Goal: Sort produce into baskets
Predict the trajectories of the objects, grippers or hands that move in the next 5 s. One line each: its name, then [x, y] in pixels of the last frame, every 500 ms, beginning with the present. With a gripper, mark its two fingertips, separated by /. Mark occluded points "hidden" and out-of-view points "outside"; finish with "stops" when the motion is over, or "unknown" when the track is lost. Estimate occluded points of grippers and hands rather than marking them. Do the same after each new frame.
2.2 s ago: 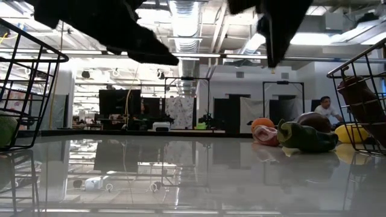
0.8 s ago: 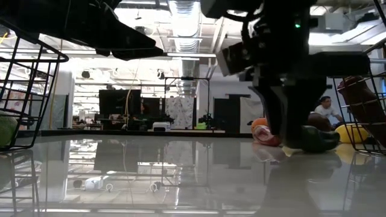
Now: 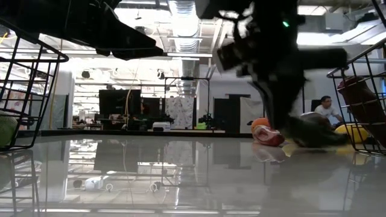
green chili pepper: [314, 133] [283, 61] [344, 14] hidden hidden hidden hidden hidden hidden hidden hidden
robot's left gripper: [163, 52]/[156, 46] [162, 55]/[155, 49] [162, 56]/[155, 50] [162, 56]/[155, 47] [162, 54]/[156, 46] [162, 55]/[155, 47] [162, 57]/[155, 46] [159, 64]/[153, 52] [157, 69]/[151, 57] [158, 62]/[148, 52] [158, 62]/[150, 53]
robot's right gripper: [275, 129]/[274, 128] [249, 51]/[249, 51] outside outside outside [290, 49]/[298, 53] [244, 94]/[252, 92] [233, 101]/[242, 99] [242, 122]/[251, 119] [245, 123]/[255, 121] [246, 124]/[257, 121]

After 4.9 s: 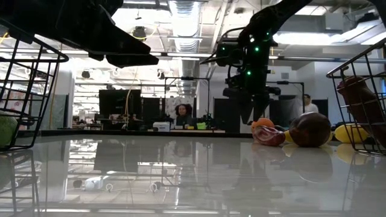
red chili pepper: [268, 136] [268, 136] [268, 136] [273, 136] [275, 133] [252, 121] [224, 127] [218, 133] [218, 133] [222, 132] [235, 134]
dark purple oval fruit: [310, 130] [310, 130] [310, 130] [313, 130] [323, 130] stops
robot's right gripper: [244, 123]/[255, 121] [248, 124]/[260, 121] [250, 130]/[258, 127] [255, 130]/[259, 129] [257, 130]/[257, 130] [243, 95]/[243, 95] [255, 56]/[255, 56] [220, 82]/[228, 83] [208, 105]/[213, 106] [200, 132]/[204, 130] [206, 121]/[213, 119]

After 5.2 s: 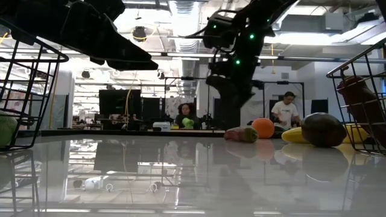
red chili pepper: [241, 134] [241, 135] [243, 134] [261, 118] [302, 79] [343, 40] [368, 16] hidden hidden hidden hidden
robot's right gripper: [222, 116]/[232, 114] [236, 134]/[247, 130] [238, 139]/[247, 136] [233, 114]/[240, 114] [248, 42]/[254, 49] outside/[325, 12] outside outside [332, 32]/[344, 44] [290, 81]/[300, 80] [294, 123]/[294, 116]

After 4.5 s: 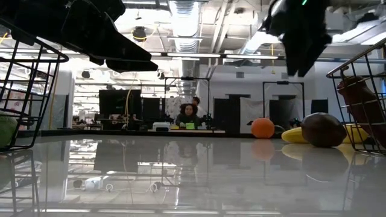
yellow corn cob: [308, 136] [308, 136] [311, 136] [309, 135] [286, 104] [282, 49] [314, 7] hidden hidden hidden [385, 120]
robot's right gripper: [291, 78]/[301, 78] [293, 122]/[294, 116] [305, 136]/[299, 128] [303, 136]/[301, 133] [273, 105]/[272, 103] [259, 44]/[260, 47] outside outside outside [346, 27]/[352, 35] [296, 58]/[305, 57]

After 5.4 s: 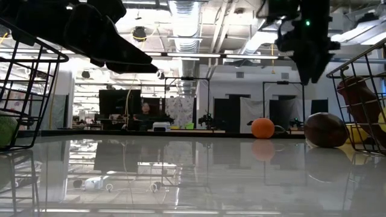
dark purple oval fruit: [326, 130] [326, 130] [316, 129] [307, 129] [297, 128] [309, 128] [315, 128] [312, 128] [315, 128] stops
robot's left gripper: [157, 70]/[152, 63] [157, 71]/[152, 65] [157, 71]/[152, 65] [156, 72]/[151, 67] [156, 73]/[150, 68] [156, 73]/[151, 69] stops
robot's right gripper: [305, 86]/[315, 83] [343, 113]/[351, 106] [300, 132]/[310, 133] [234, 97]/[245, 107] [226, 65]/[231, 73] [253, 67]/[254, 78] [285, 97]/[292, 97] [300, 114]/[294, 110] [294, 114]/[295, 108] [309, 110]/[289, 109] [320, 112]/[282, 114]

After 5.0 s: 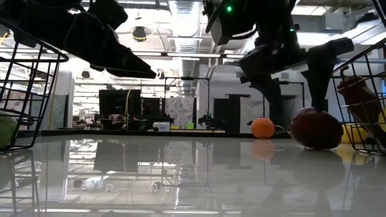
dark purple oval fruit: [316, 129] [314, 128] [321, 129] [323, 130] [284, 115] [225, 79] [173, 32] [134, 6] hidden hidden hidden
robot's left gripper: [156, 76]/[150, 71] [156, 76]/[150, 71] [155, 77]/[149, 72] [155, 77]/[149, 72] [156, 77]/[149, 72] [149, 66]/[140, 61] [141, 54]/[132, 42] [129, 39]/[117, 20] [113, 34]/[94, 11] [101, 23]/[82, 1] [99, 29]/[86, 11]
robot's right gripper: [320, 112]/[282, 114] [307, 117]/[295, 116] [329, 133]/[309, 128] [326, 135]/[308, 130] [292, 115]/[280, 115] [221, 65]/[217, 83] [171, 6]/[171, 38] outside outside outside outside

